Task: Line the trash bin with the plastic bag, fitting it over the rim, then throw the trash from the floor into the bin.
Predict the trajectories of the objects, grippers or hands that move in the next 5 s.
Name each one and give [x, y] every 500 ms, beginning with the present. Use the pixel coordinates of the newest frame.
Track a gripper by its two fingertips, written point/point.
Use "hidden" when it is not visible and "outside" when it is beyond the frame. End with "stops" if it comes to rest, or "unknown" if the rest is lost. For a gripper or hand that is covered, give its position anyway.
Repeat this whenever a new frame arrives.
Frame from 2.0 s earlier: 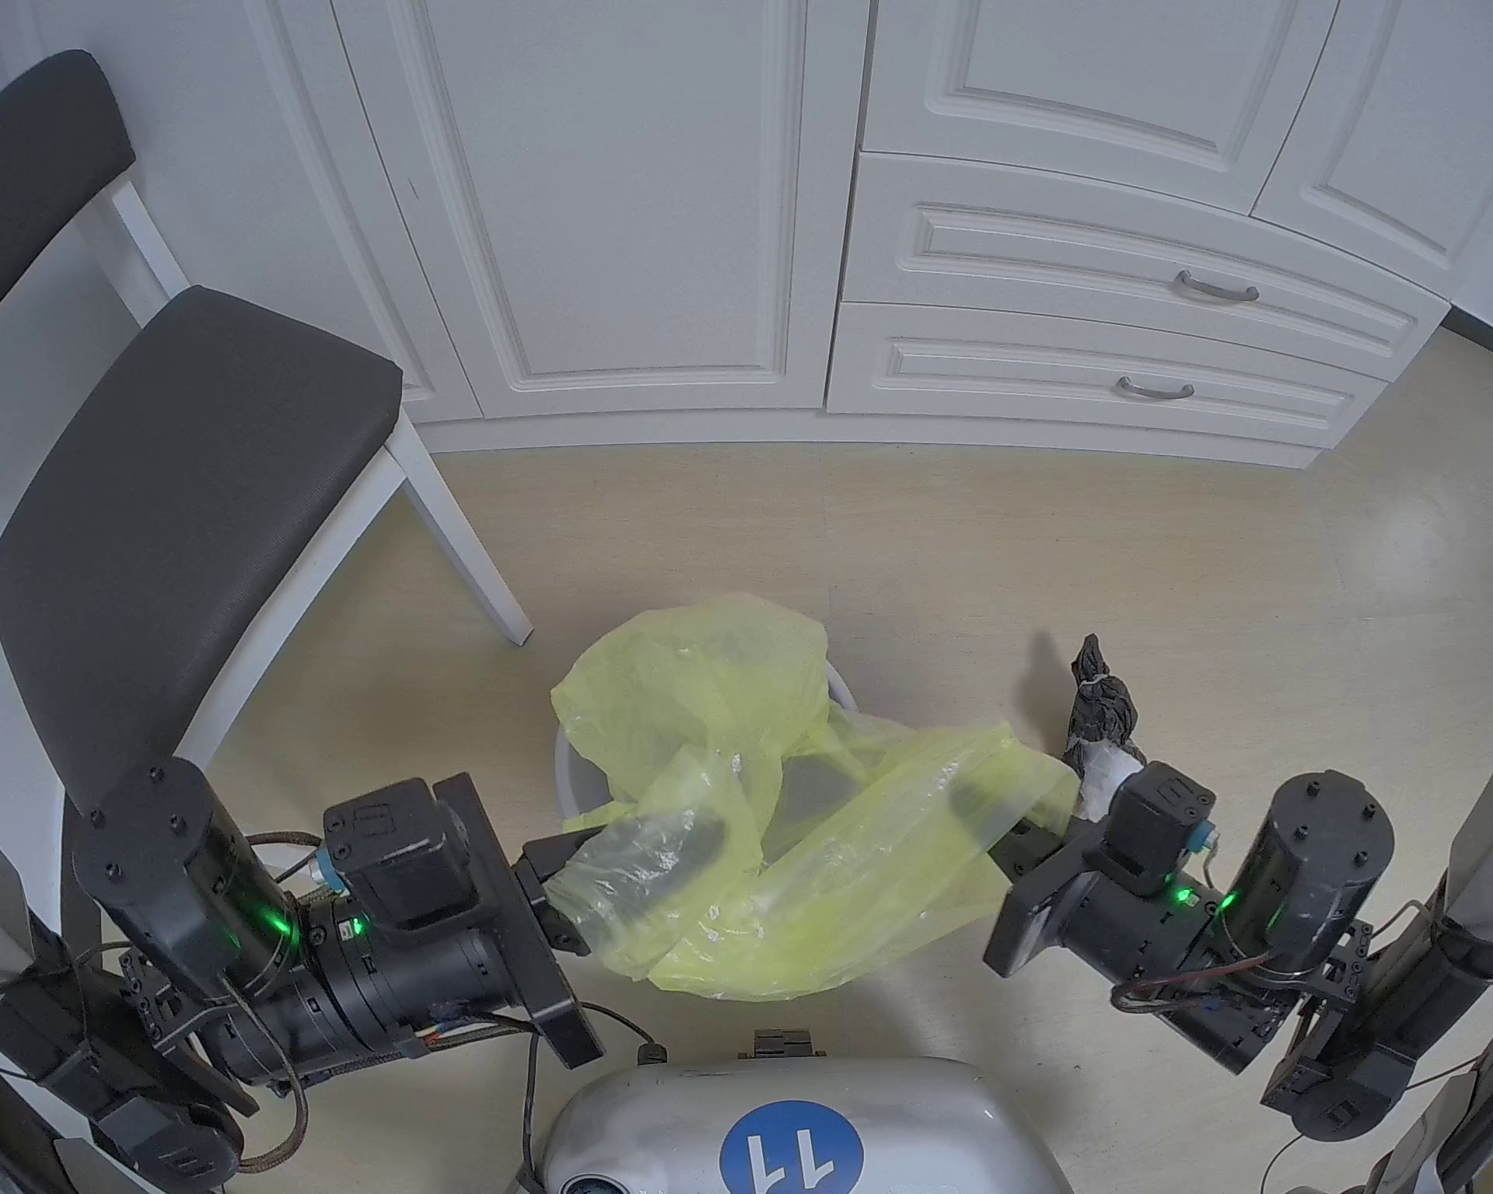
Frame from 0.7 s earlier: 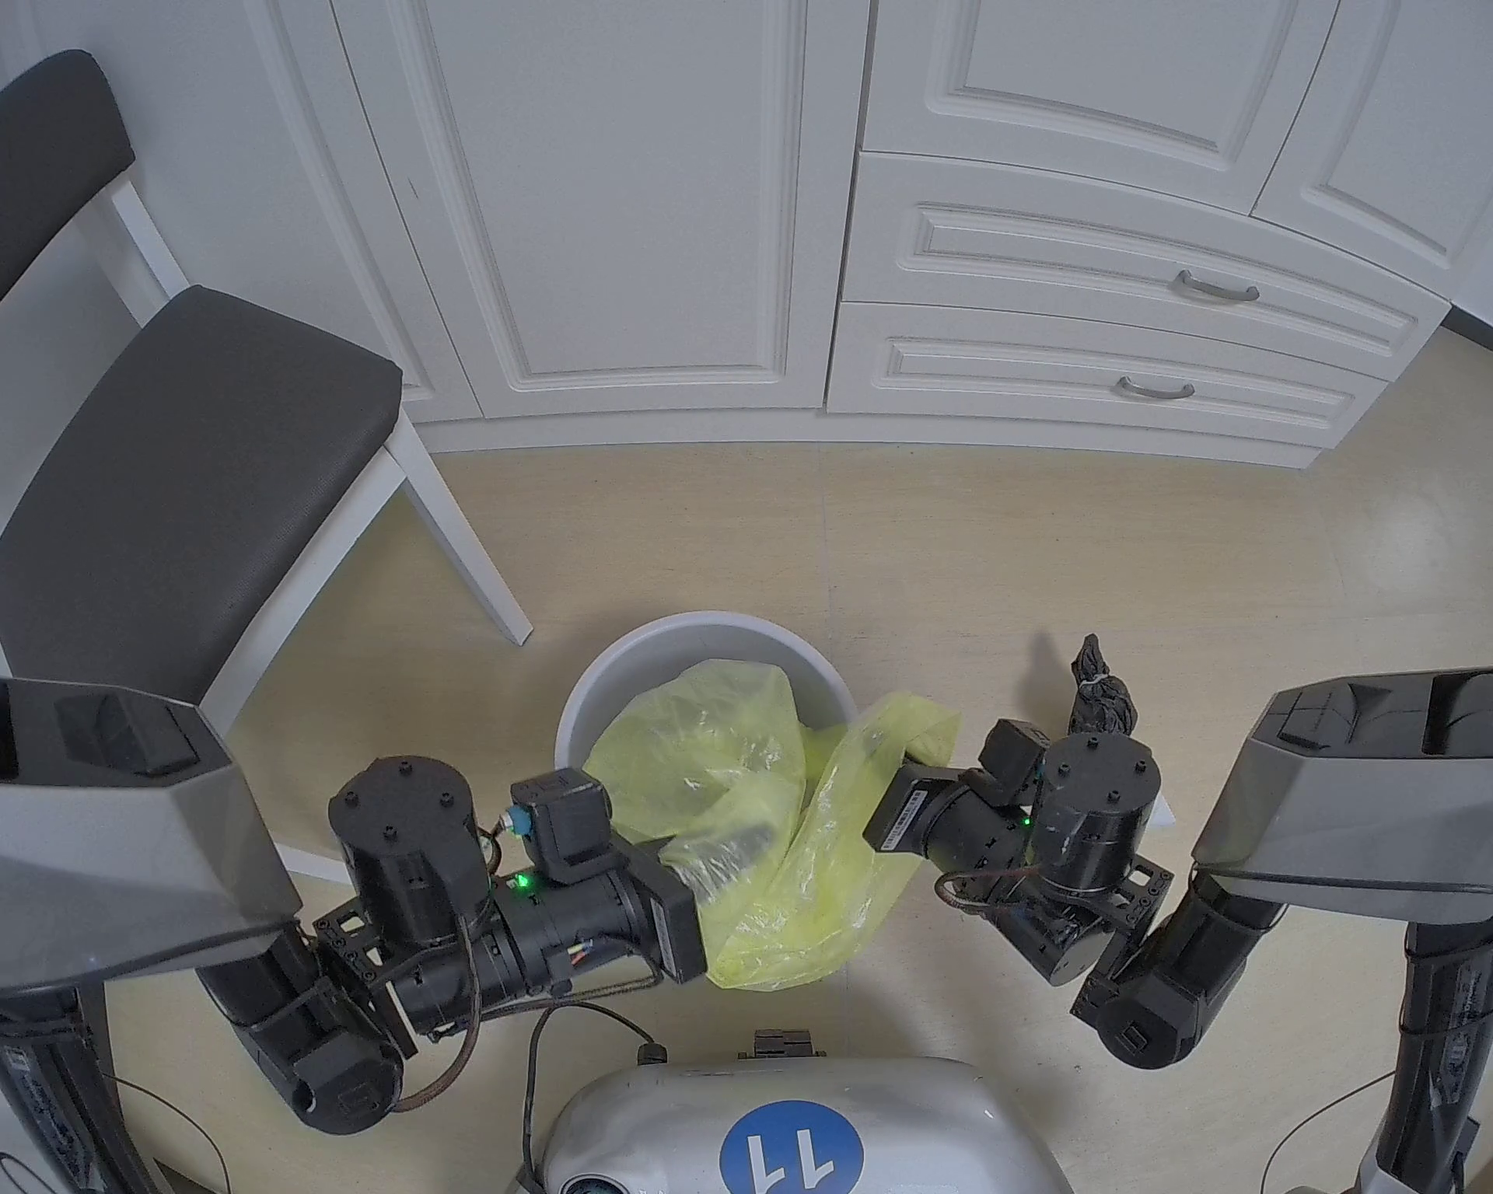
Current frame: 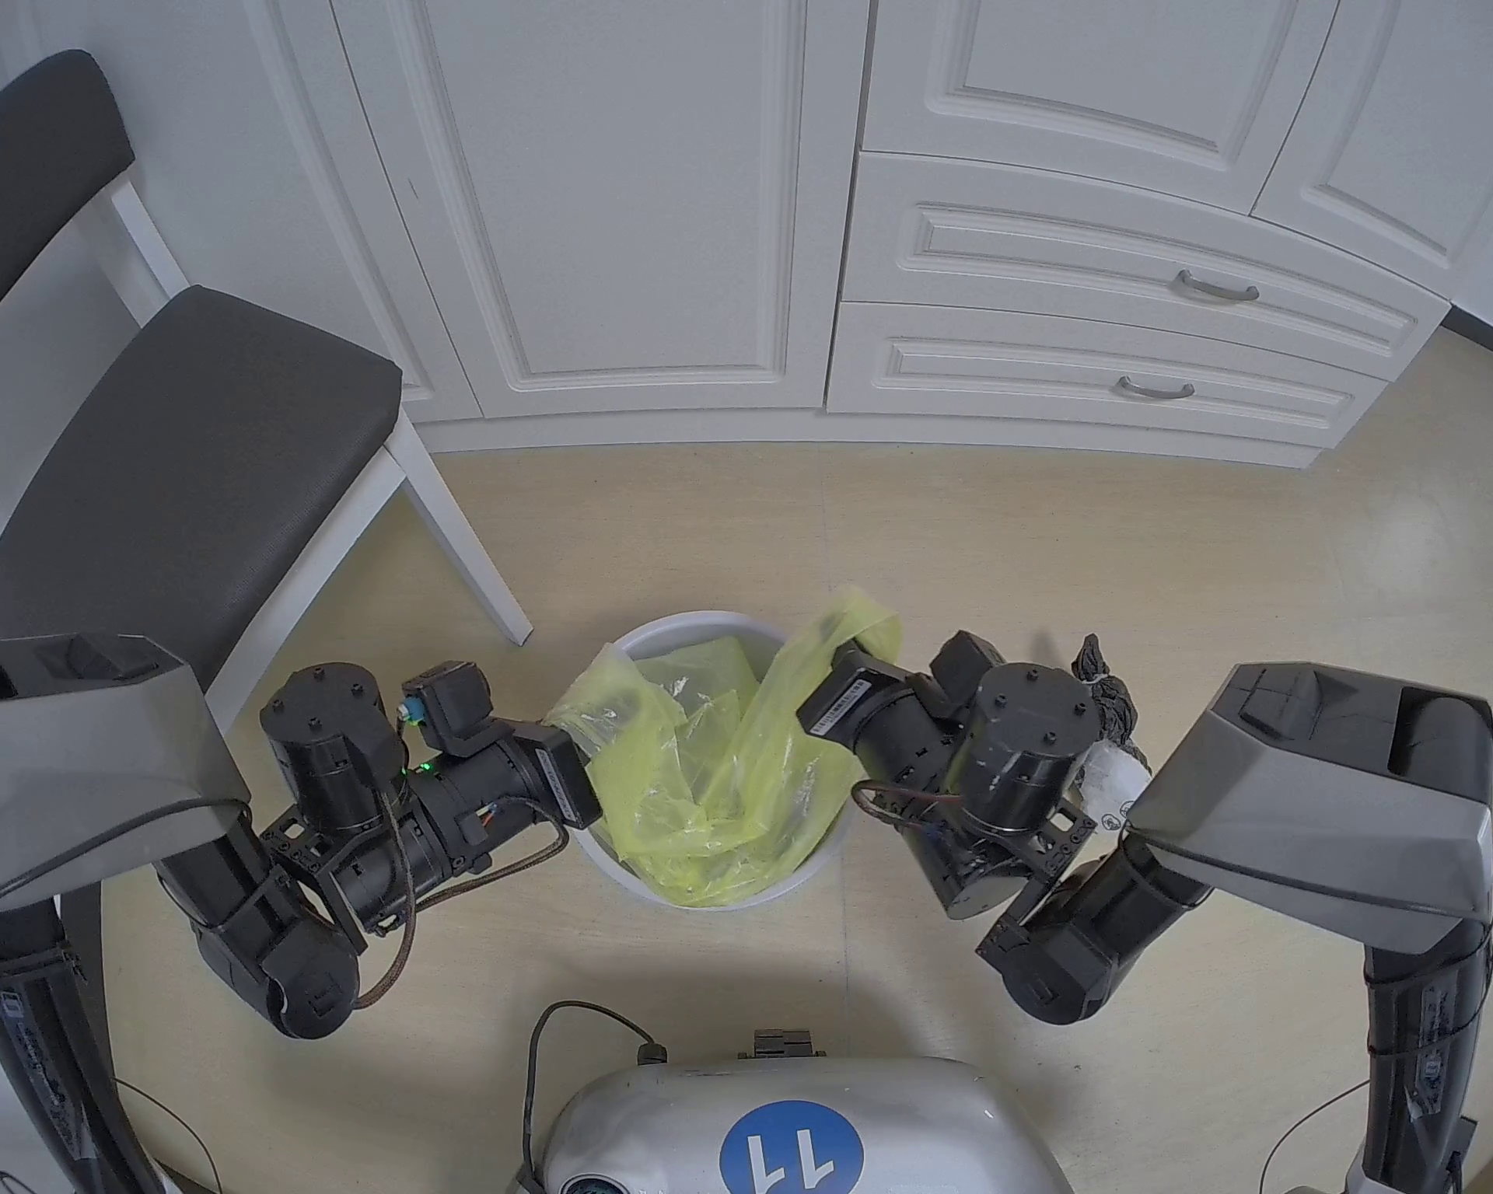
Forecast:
yellow plastic bag: [716, 756] [688, 756] [662, 774] [692, 774] [719, 737] [730, 743] [728, 767] [716, 777] [712, 788] [714, 812] [716, 813]
robot's left gripper: [629, 700]/[635, 701] [617, 683]/[622, 683] [609, 696]/[615, 697] [643, 729]/[648, 730] [572, 670]/[577, 670] [544, 653]/[548, 652] [501, 709]/[507, 709] [454, 721]/[459, 720] [446, 745]/[451, 745] [456, 789]/[461, 790] [488, 801]/[493, 801]
robot's right gripper: [826, 628]/[831, 630] [761, 632]/[766, 634] [698, 700]/[703, 702] [748, 679]/[752, 681] [880, 603]/[885, 603] [929, 682]/[935, 681] [955, 749]/[961, 747] [963, 792]/[969, 789] [995, 840]/[1000, 836] [992, 873]/[997, 869] [969, 876]/[974, 872]

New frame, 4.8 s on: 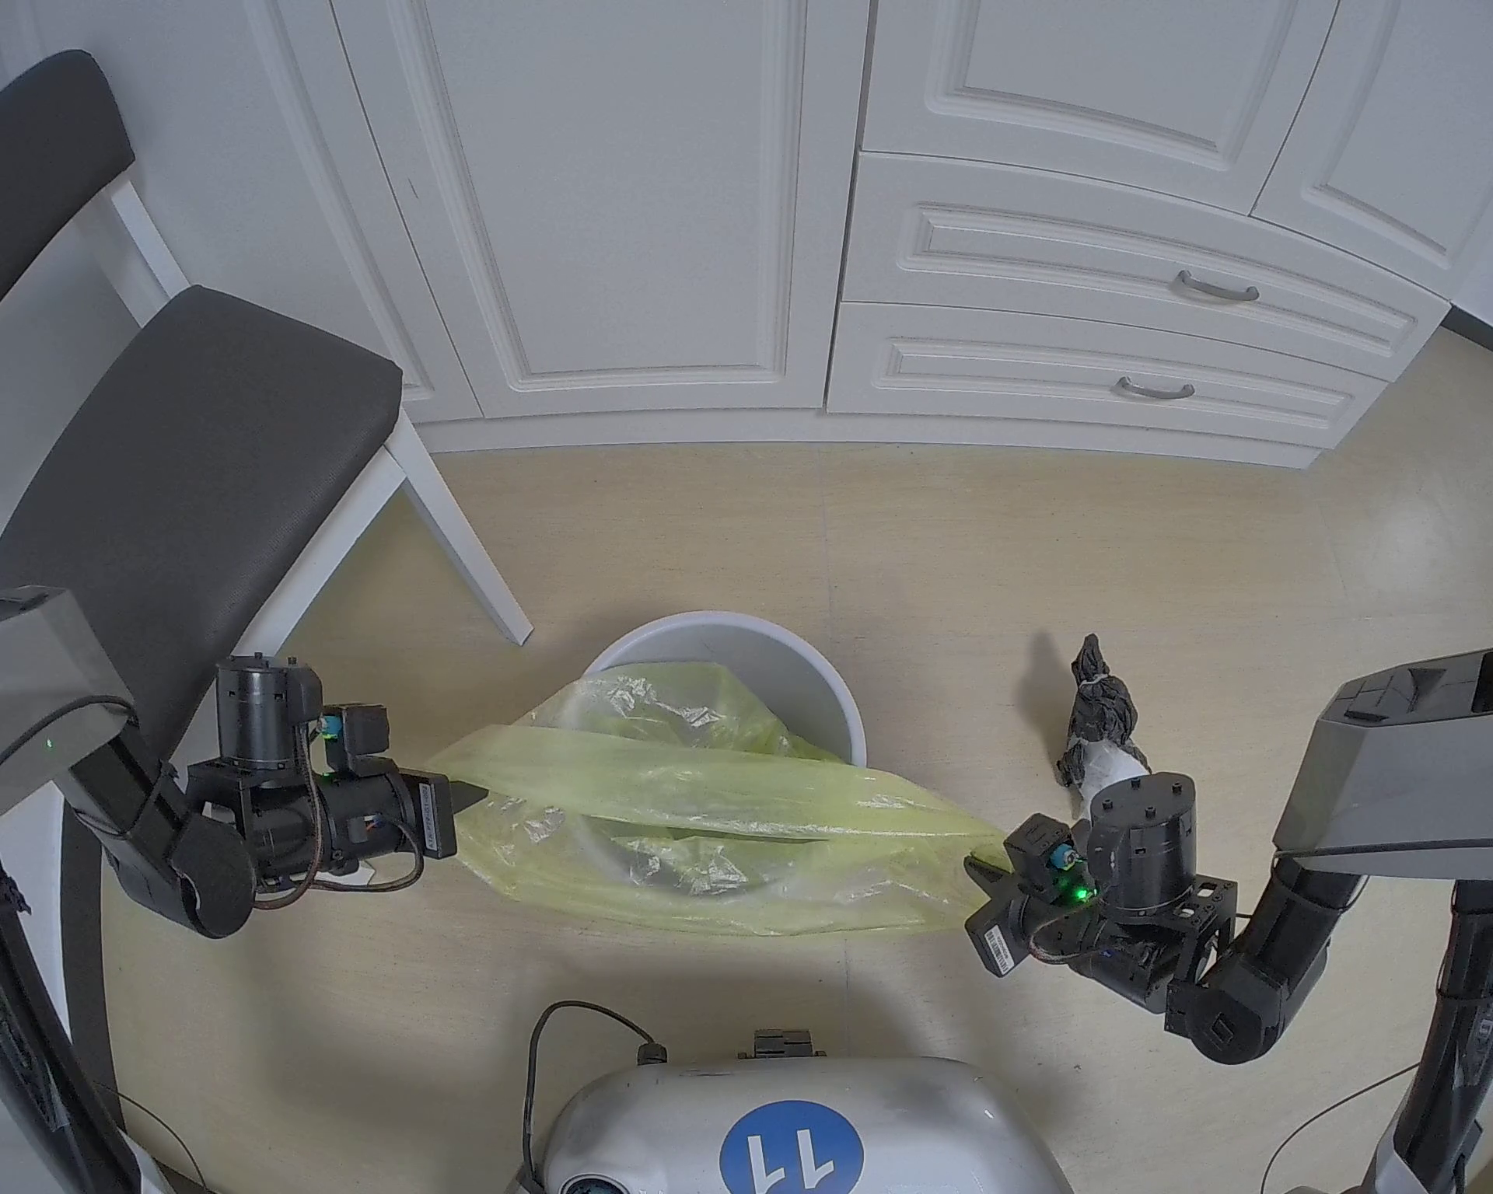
yellow plastic bag: [716, 812] [716, 816] [714, 821] [712, 819] [710, 818] [707, 818] [707, 818] [708, 818] [714, 812] [730, 772] [735, 749]
robot's left gripper: [480, 789]/[485, 790] [485, 795]/[490, 796] [486, 781]/[490, 782] [484, 785]/[498, 787] [457, 788]/[542, 807] [462, 799]/[543, 820] [463, 809]/[544, 830] [463, 801]/[544, 822] [465, 801]/[546, 823] [471, 760]/[553, 783] [488, 756]/[568, 775]
robot's right gripper: [972, 869]/[977, 865] [931, 918]/[1010, 844] [970, 915]/[1021, 815] [1002, 820]/[1071, 734] [806, 778]/[914, 704] [550, 775]/[672, 686] [606, 848]/[711, 748] [658, 858]/[757, 765] [717, 763]/[723, 759] [733, 630]/[739, 628] [749, 587]/[755, 585]

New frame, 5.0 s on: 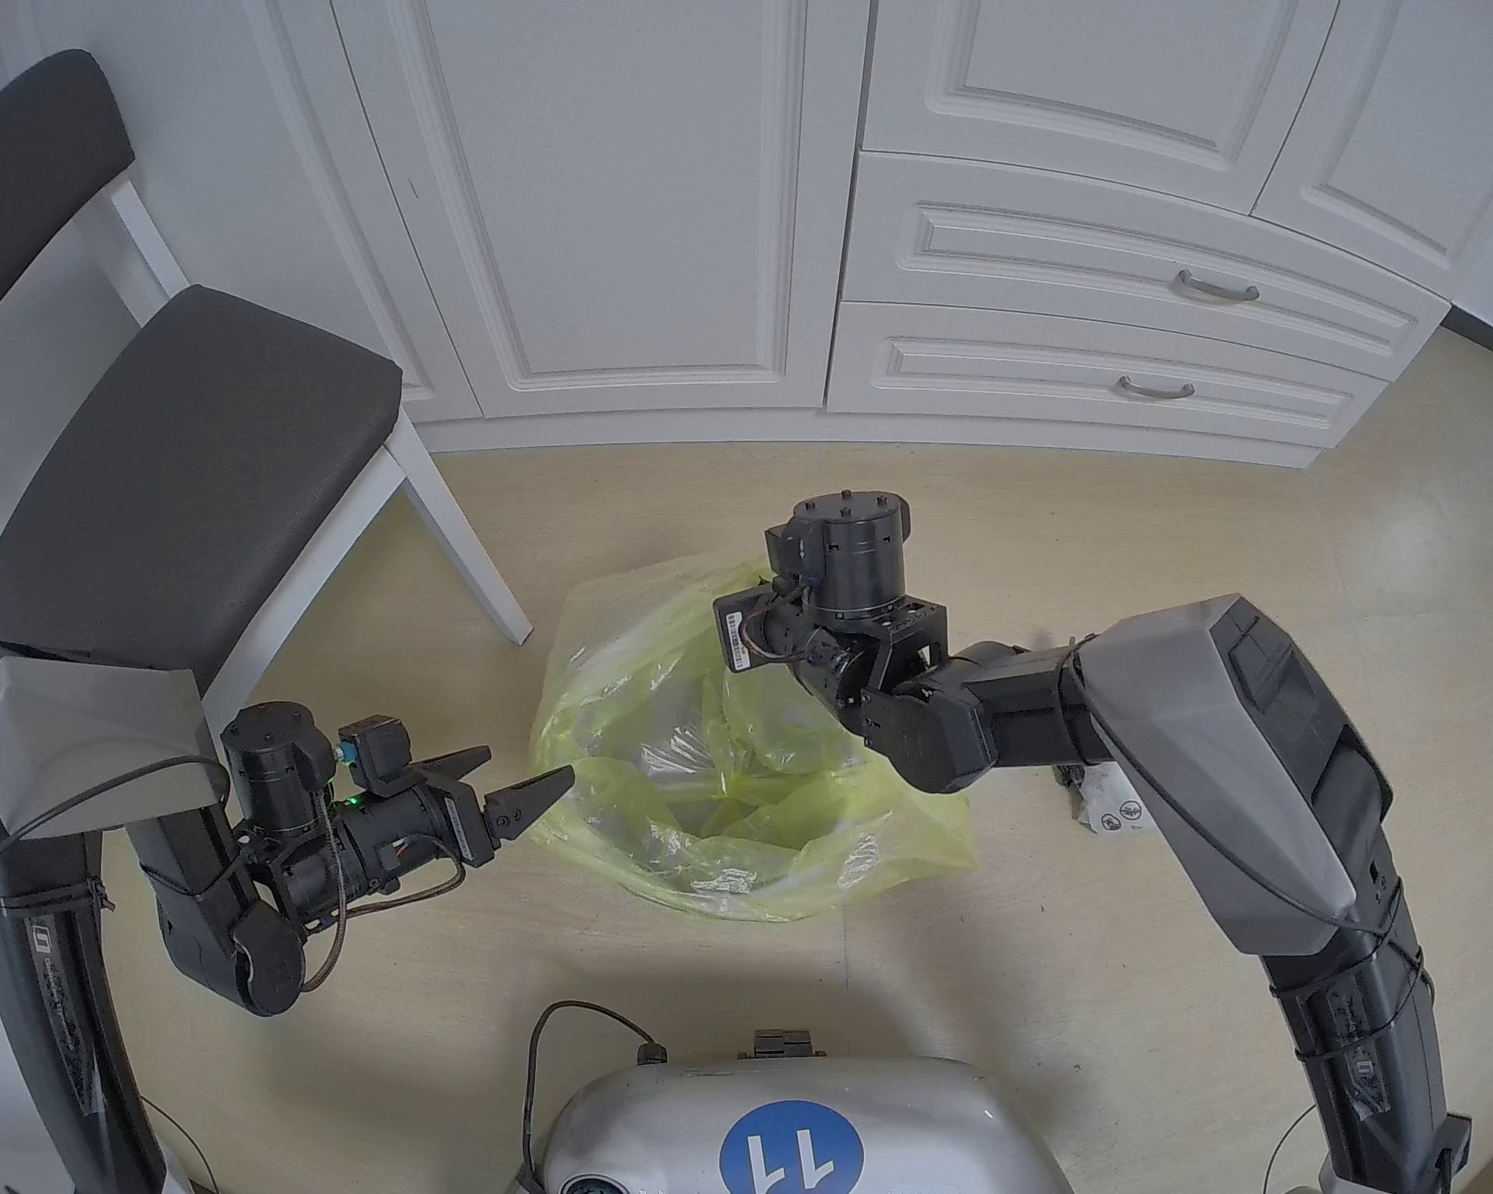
yellow plastic bag: [735, 749] [723, 732] [714, 723] [720, 724] [725, 725] [730, 718] [721, 732] [723, 728] [725, 724] [728, 731] [730, 740]
robot's left gripper: [488, 756]/[568, 775] [496, 755]/[575, 771] [499, 755]/[579, 772] [496, 743]/[582, 757] [483, 691]/[582, 689] [484, 666]/[585, 661] [498, 719]/[602, 726] [471, 677]/[571, 664] [466, 657]/[561, 628] [469, 667]/[559, 632] [464, 694]/[552, 660]
robot's right gripper: [749, 587]/[755, 585] [735, 564]/[741, 562] [648, 579]/[768, 548] [722, 697]/[856, 656] [827, 717]/[956, 687] [864, 718]/[981, 695] [857, 683]/[969, 678] [868, 652]/[976, 656] [881, 608]/[982, 629] [891, 623]/[988, 643] [897, 653]/[992, 670]

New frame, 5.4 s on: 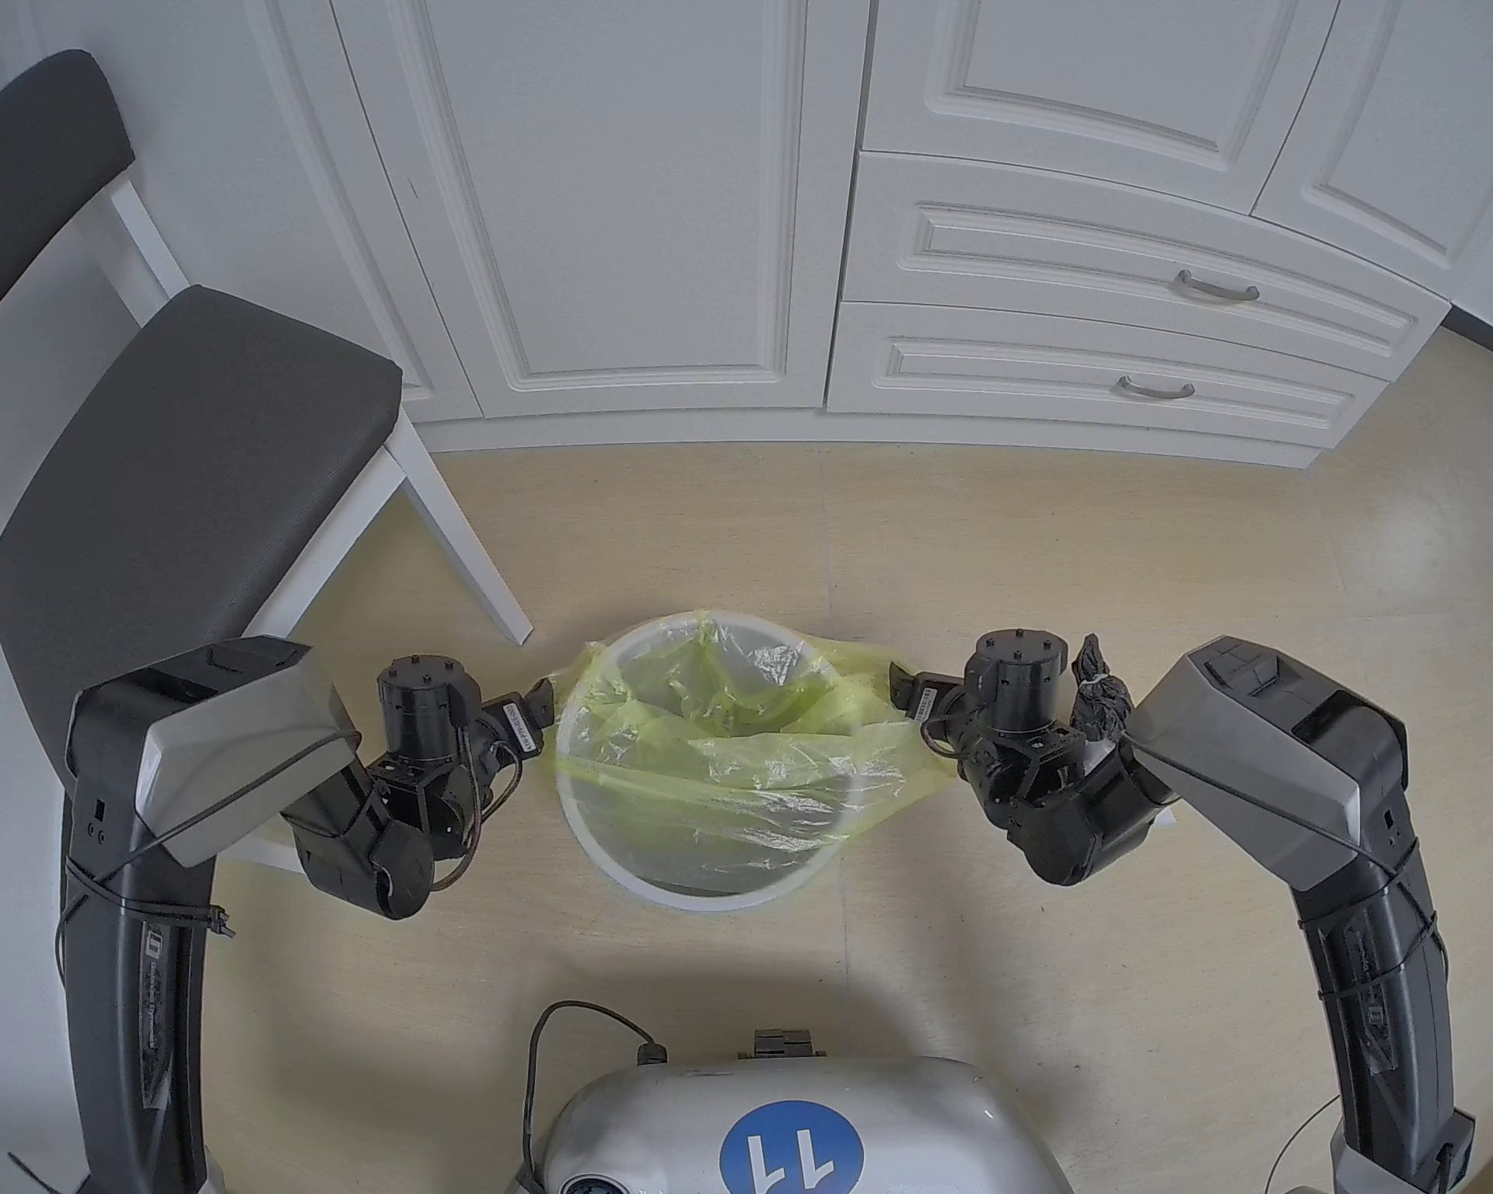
yellow plastic bag: [730, 742] [733, 743] [733, 749] [726, 759] [720, 768] [715, 777] [716, 779] [716, 780] [714, 782] [705, 784] [701, 784]
robot's left gripper: [455, 718]/[544, 687] [449, 705]/[542, 676] [443, 690]/[540, 665] [442, 687]/[539, 662] [433, 677]/[529, 650] [401, 669]/[494, 654] [441, 699]/[536, 694] [512, 739]/[621, 737] [486, 746]/[601, 766] [443, 751]/[560, 777] [432, 742]/[549, 769]
robot's right gripper: [900, 668]/[995, 684] [923, 655]/[1022, 665] [896, 699]/[1000, 697] [884, 807]/[987, 786] [828, 869]/[931, 844] [758, 940]/[867, 908] [764, 965]/[877, 927] [760, 970]/[876, 924] [764, 962]/[880, 918] [772, 953]/[888, 909] [787, 942]/[902, 897]

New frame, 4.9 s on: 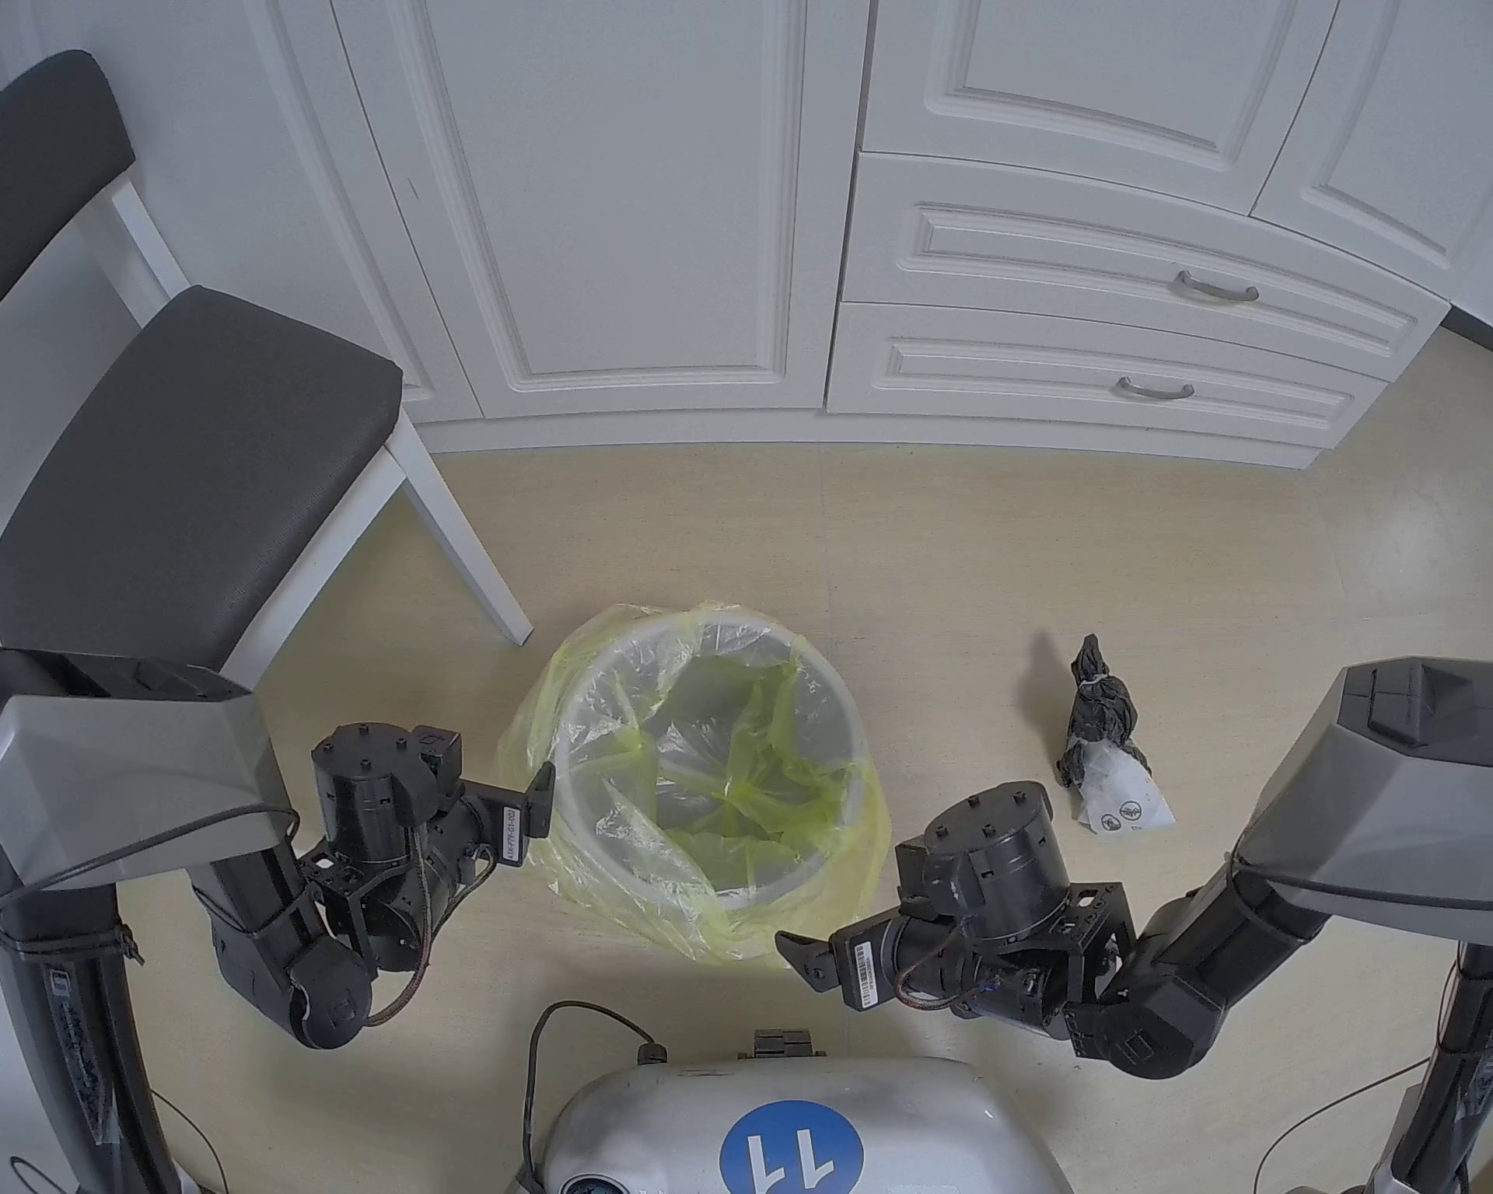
robot's left gripper: [429, 744]/[546, 771] [465, 734]/[568, 748] [428, 765]/[514, 770] [478, 802]/[560, 793] [481, 817]/[562, 805] [449, 771]/[539, 768] [509, 681]/[608, 677] [481, 642]/[574, 635] [472, 619]/[552, 608] [513, 662]/[589, 653] [526, 680]/[601, 666]
robot's right gripper: [785, 944]/[900, 899] [793, 934]/[908, 891] [800, 921]/[915, 880] [817, 891]/[931, 857] [847, 855]/[957, 828] [876, 803]/[987, 772] [885, 806]/[987, 775] [969, 770]/[1066, 781] [1049, 768]/[1121, 820] [1026, 814]/[1102, 857] [1017, 829]/[1096, 869]

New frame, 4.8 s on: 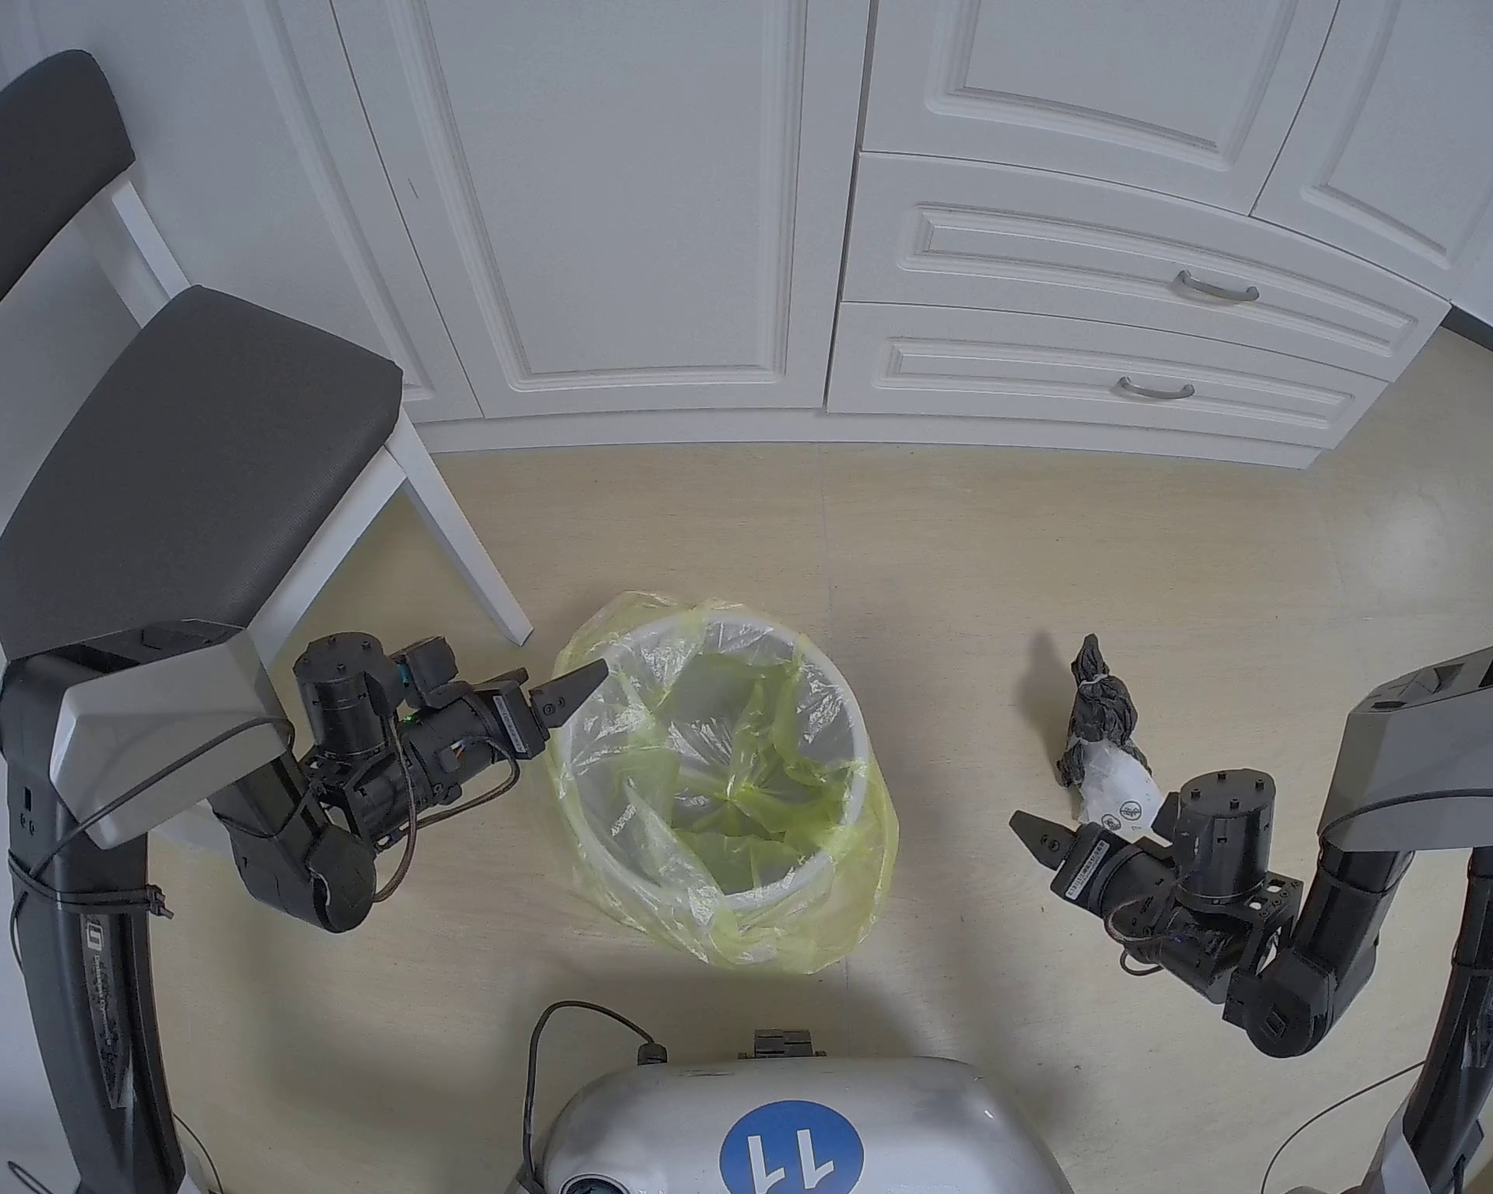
round white trash bin: [716, 760] [716, 760] [716, 760] [716, 760] [716, 760] [716, 760] [717, 760] [722, 762] [739, 768] stops
robot's left gripper: [525, 677]/[601, 668] [520, 679]/[589, 654] [512, 696]/[577, 667] [517, 727]/[581, 698] [482, 691]/[546, 659] [462, 666]/[531, 639] [535, 712]/[613, 688] [553, 716]/[669, 699] [583, 732]/[700, 723] [531, 757]/[646, 770] [487, 760]/[602, 781]
robot's right gripper: [1019, 827]/[1097, 867] [1016, 831]/[1095, 870] [1012, 840]/[1093, 876] [1011, 844]/[1091, 880] [1009, 848]/[1090, 883] [1002, 867]/[1086, 897] [1002, 874]/[1087, 903] [1001, 878]/[1086, 906] stops

